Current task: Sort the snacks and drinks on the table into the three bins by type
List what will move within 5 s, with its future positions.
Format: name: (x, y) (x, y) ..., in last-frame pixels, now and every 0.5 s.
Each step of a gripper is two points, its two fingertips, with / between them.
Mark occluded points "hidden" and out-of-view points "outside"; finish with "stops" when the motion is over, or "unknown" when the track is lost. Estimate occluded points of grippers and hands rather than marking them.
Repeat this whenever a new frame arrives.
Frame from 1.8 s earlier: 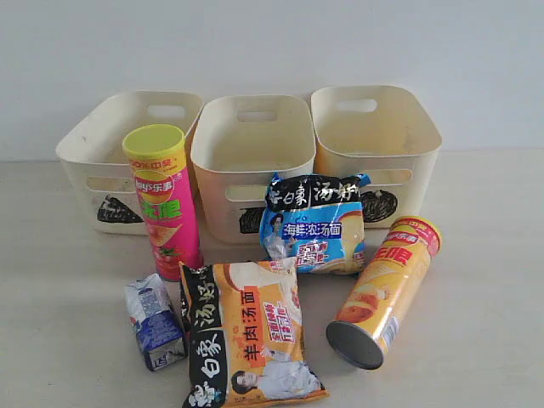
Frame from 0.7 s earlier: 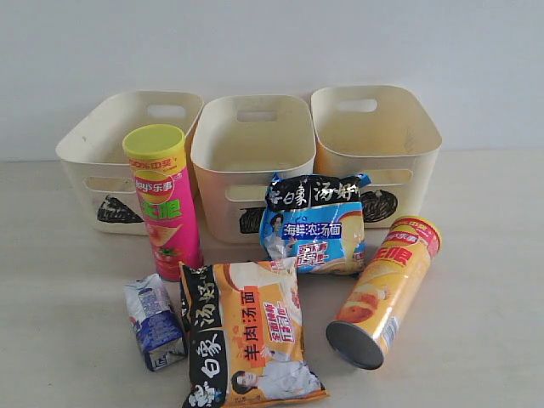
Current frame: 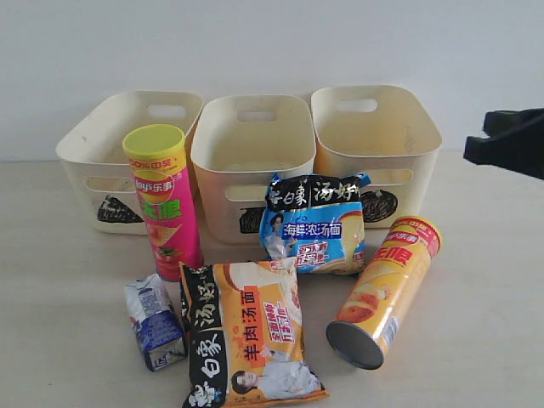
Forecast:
blue noodle packet: (313, 224) (313, 224) (313, 224) (313, 224) (313, 224) (313, 224) (313, 224) (313, 224) (317, 224) (321, 222) (316, 207)
yellow chip can: (385, 292) (385, 292) (385, 292) (385, 292) (385, 292) (385, 292) (385, 292) (386, 293) (434, 314) (471, 330) (471, 329)
robot's right gripper: (487, 123)/(487, 123) (386, 185)/(386, 185) (358, 188)/(386, 194) (351, 207)/(383, 208) (339, 214)/(371, 210) (332, 217)/(365, 209) (329, 218)/(362, 209) (324, 223)/(355, 215) (322, 235)/(352, 225) (335, 229)/(346, 226) (332, 211)/(344, 207)

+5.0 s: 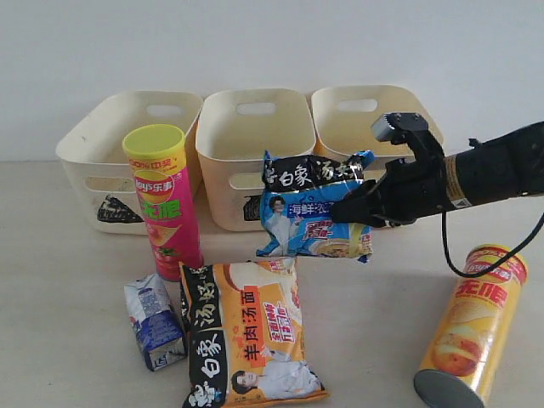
blue noodle packet: (316, 207) (311, 145) (345, 107) (373, 83) (373, 142) (373, 156) stops
yellow chip can: (471, 329) (442, 318) (400, 298) (372, 285) (401, 297) (417, 305) (403, 299) (383, 290) (373, 285) (382, 289) (402, 298)
robot's right gripper: (332, 211)/(344, 207) (331, 151)/(343, 148) (365, 57)/(382, 55) (385, 88)/(401, 87) (369, 93)/(423, 87) (364, 54)/(364, 54) outside (505, 80)/(505, 80) (396, 146)/(396, 146) (320, 250)/(343, 242) (278, 293)/(317, 276)

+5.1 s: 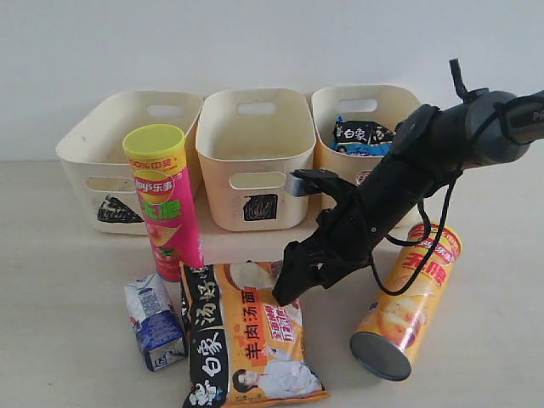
orange noodle packet: (247, 335) (246, 337) (246, 337) (244, 339) (242, 321) (263, 248) (320, 118) (366, 55) (375, 80) (376, 98) (365, 135)
yellow chip can: (406, 300) (400, 297) (388, 292) stops
robot's right gripper: (276, 300)/(315, 284) (262, 315)/(296, 305) (247, 331)/(282, 324) (241, 339)/(260, 335) (241, 327)/(256, 322) (252, 247)/(266, 244) (317, 111)/(331, 115) (365, 38)/(383, 35) (369, 88)/(383, 77) (371, 104)/(385, 93) (363, 108)/(397, 85)

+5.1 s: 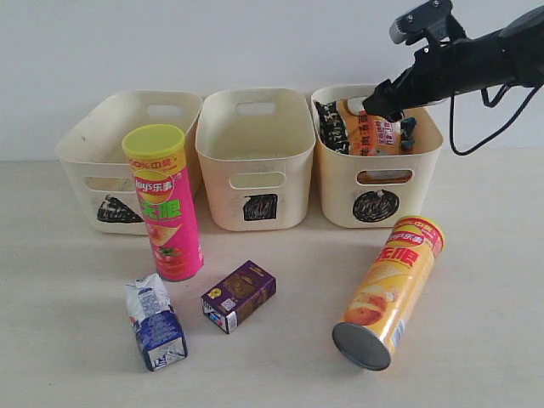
purple drink carton: (239, 297) (239, 297) (239, 297) (239, 297) (239, 297) (239, 297) (239, 297) (239, 297) (239, 297) (240, 297) (235, 222)
robot's right gripper: (362, 106)/(403, 81) (358, 60)/(396, 45) (488, 58)/(488, 58) (477, 116)/(477, 116) (321, 197)/(321, 197) (237, 286)/(237, 286) (237, 296)/(230, 287) (248, 318)/(211, 265) (253, 328)/(218, 277) (245, 315)/(225, 287) (227, 238)/(228, 204)

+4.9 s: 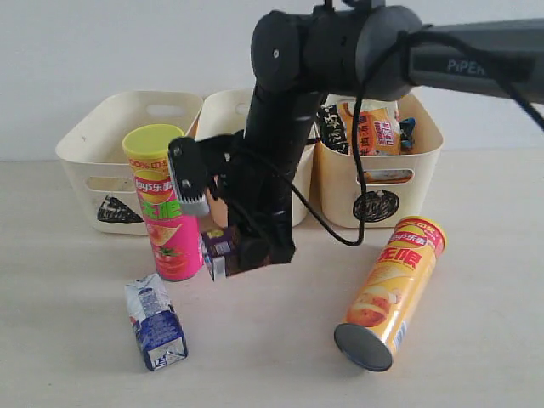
purple drink carton: (239, 250) (218, 110) (246, 76) (241, 123) (237, 169) (233, 168) (229, 166) hidden hidden hidden (224, 163)
robot's right gripper: (246, 272)/(234, 240) (204, 124)/(228, 100) (234, 89)/(260, 71) (232, 98)/(258, 81) (225, 99)/(265, 74) (229, 110)/(267, 85) (236, 135)/(236, 135) (212, 228)/(212, 228) (122, 334)/(181, 273) (116, 338)/(184, 292) (119, 346)/(182, 301)

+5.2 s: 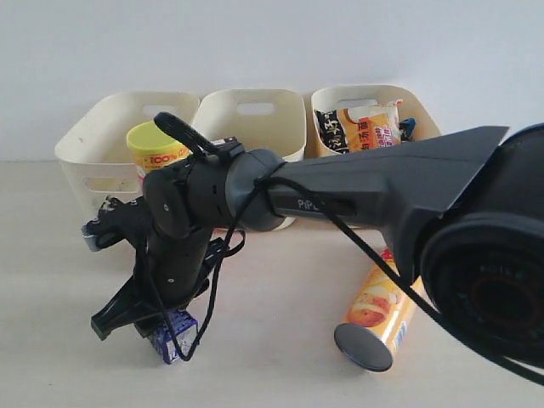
blue and white milk carton: (162, 320) (160, 309) (204, 263) (234, 178) (254, 99) (255, 96) (248, 140) (239, 171) (234, 176) (233, 177) (233, 182)
robot's right gripper: (133, 338)/(172, 309) (130, 331)/(162, 303) (161, 288)/(191, 255) (230, 158)/(261, 142) (241, 109)/(269, 98) (242, 106)/(267, 98) (231, 108)/(259, 97) (222, 109)/(256, 94) (220, 133)/(253, 119) (272, 160)/(272, 160) (522, 160)/(522, 160)

